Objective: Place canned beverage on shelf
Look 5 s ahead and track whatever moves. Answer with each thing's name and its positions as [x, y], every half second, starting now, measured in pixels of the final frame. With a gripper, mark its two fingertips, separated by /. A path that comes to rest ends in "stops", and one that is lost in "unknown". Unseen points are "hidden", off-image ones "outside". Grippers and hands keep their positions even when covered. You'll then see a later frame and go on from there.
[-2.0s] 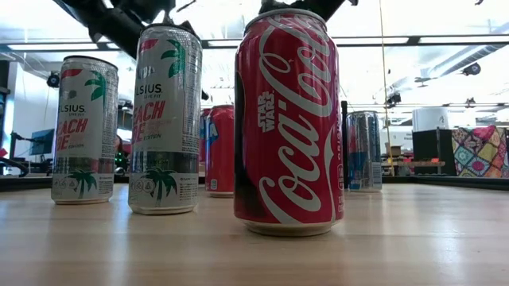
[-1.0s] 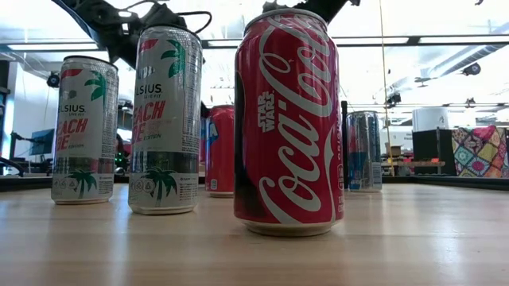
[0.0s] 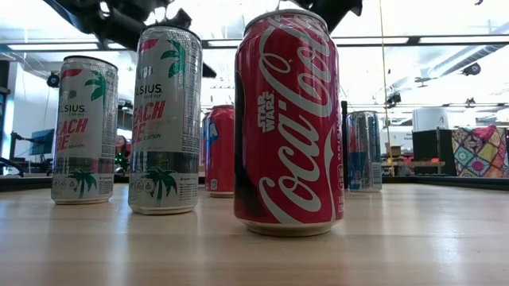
robot's left gripper: [214, 73]/[214, 73] [190, 46]/[190, 46] [173, 28]/[173, 28] [170, 25]/[170, 25] [172, 27]/[172, 27] [173, 34]/[173, 34] [179, 43]/[179, 43] [186, 30]/[186, 30] outside outside outside
robot's right gripper: [264, 91]/[264, 91] [231, 92]/[231, 92] [220, 102]/[220, 102] [221, 111]/[221, 111] [223, 116]/[223, 116] [227, 101]/[227, 101] [236, 64]/[236, 64] [269, 53]/[269, 53] [272, 63]/[272, 64] [258, 41]/[258, 41] [320, 66]/[320, 66]

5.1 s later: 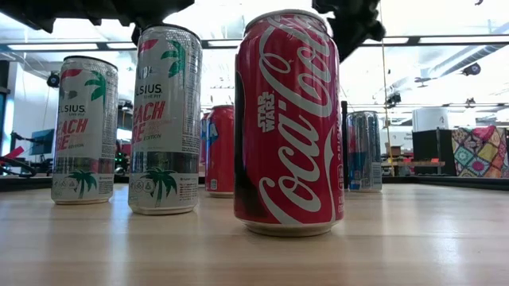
robot's left gripper: outside [197, 21]/[197, 21] [194, 15]/[194, 15] outside outside [187, 1]/[187, 1] [198, 3]/[198, 3] [211, 11]/[211, 11] [212, 10]/[212, 10] [216, 17]/[216, 17] [217, 5]/[217, 5]
robot's right gripper: [332, 68]/[332, 68] [371, 76]/[371, 76] [374, 80]/[374, 80] [364, 78]/[365, 78] [360, 60]/[360, 60] [343, 78]/[343, 78] [339, 83]/[339, 83] [339, 82]/[341, 82] [336, 82]/[342, 83] [337, 74]/[345, 79] [358, 96]/[359, 96]

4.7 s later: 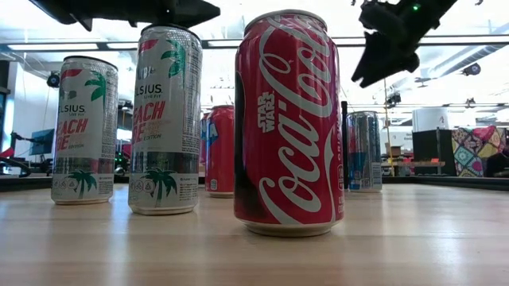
blue and silver Red Bull can: [364, 152] [364, 152] [364, 152] [364, 152] [364, 152] [365, 152] [363, 140] [351, 79] [333, 44] [308, 22] [266, 24]
robot's left gripper: [217, 10]/[217, 10] [217, 4]/[217, 4] [217, 4]/[217, 4] [217, 7]/[217, 7] [217, 7]/[217, 7] [217, 8]/[217, 8] [217, 10]/[217, 6] [223, 3]/outside [245, 4]/outside [271, 25]/[270, 5] [282, 36]/[278, 20]
robot's right gripper: [351, 81]/[358, 86] [355, 93]/[356, 96] [354, 104]/[361, 105] [362, 117]/[369, 116] [354, 129]/[362, 126] [344, 131]/[351, 129] [345, 114]/[351, 115] [339, 47]/[340, 57] [327, 9]/[326, 22] outside/[299, 5] outside

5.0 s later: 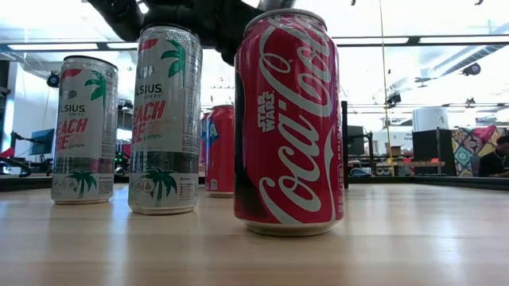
blue and silver Red Bull can: [266, 24] [254, 32] [253, 32] [221, 18] [195, 9] [198, 13] [199, 15] [201, 16] [204, 17] [214, 18] [241, 49]
robot's left gripper: [282, 36]/[278, 20] [280, 29]/[276, 17] [274, 25]/[277, 16] [247, 11]/[250, 1] outside [218, 4]/outside [219, 5]/outside [219, 6]/outside [219, 9]/outside [215, 8]/outside [194, 5]/outside
robot's right gripper: outside outside/[246, 2] outside outside outside outside outside outside outside outside [225, 32]/[235, 38]

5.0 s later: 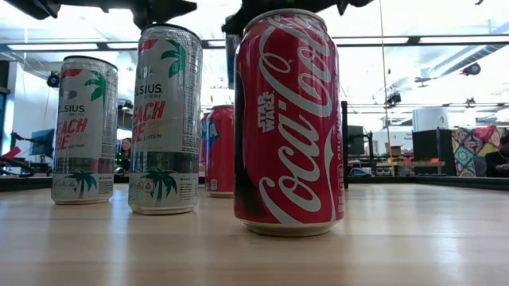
robot's left gripper: [194, 5]/outside [171, 3]/outside [166, 20]/[168, 8] [175, 20]/[179, 9] [177, 19]/[181, 5] [176, 17]/[180, 3] [176, 17]/[180, 5] [176, 18]/[180, 6] [176, 18]/[180, 6] [176, 20]/[180, 8] [167, 13]/outside
robot's right gripper: [225, 32]/[235, 38] [236, 56]/[246, 62] [248, 74]/[259, 79] [244, 73]/[254, 79] [244, 79]/[256, 83] [241, 69]/[254, 75] [235, 93]/[248, 97] [241, 103]/[255, 105] [244, 105]/[259, 107] [232, 93]/[248, 95] [245, 96]/[262, 98]

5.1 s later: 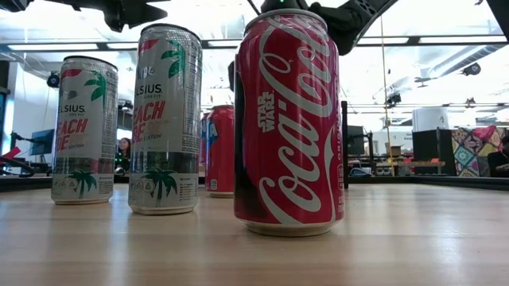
blue and silver Red Bull can: hidden hidden hidden hidden hidden hidden hidden [224, 46] [223, 43] [222, 37] [221, 31]
robot's left gripper: [167, 13]/outside [168, 12]/[171, 2] [169, 14]/[172, 3] [170, 15]/[173, 4] [171, 16]/[174, 5] [172, 15]/[175, 4] [176, 22]/[180, 12] [192, 23]/[188, 10] [208, 26]/[209, 16] [227, 36]/[230, 26] [230, 38]/[233, 32]
robot's right gripper: [247, 99]/[264, 101] [246, 106]/[264, 107] [247, 108]/[265, 108] [245, 107]/[262, 108] [245, 108]/[262, 109] [242, 107]/[259, 107] [233, 73]/[248, 73] [214, 28]/[223, 37] outside/[217, 12] outside/[216, 6] outside/[216, 5]

